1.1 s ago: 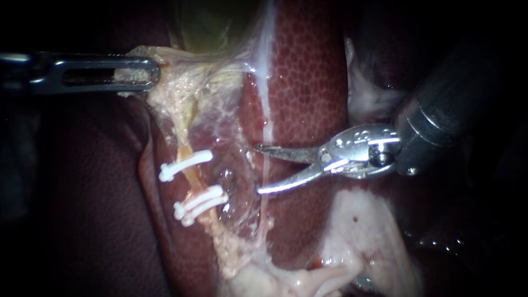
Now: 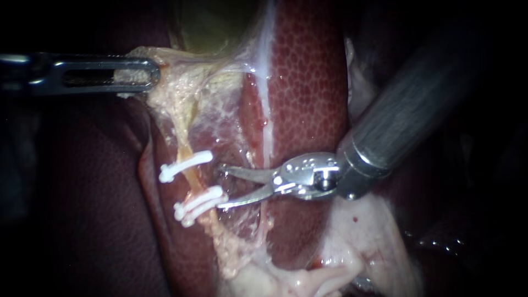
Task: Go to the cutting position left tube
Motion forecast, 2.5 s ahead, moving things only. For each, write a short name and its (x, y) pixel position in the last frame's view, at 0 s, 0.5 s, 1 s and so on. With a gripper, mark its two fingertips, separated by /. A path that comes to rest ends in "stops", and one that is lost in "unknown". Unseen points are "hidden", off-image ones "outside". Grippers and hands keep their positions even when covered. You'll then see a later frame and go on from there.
yellowish tube with white clips: (195, 183) (195, 183) (192, 185) (187, 187) stops
right gripper: (219, 167)/(219, 206) (200, 170)/(196, 208) (191, 172)/(181, 208) (182, 177)/(166, 212) (161, 178)/(145, 212) (158, 177)/(143, 211)

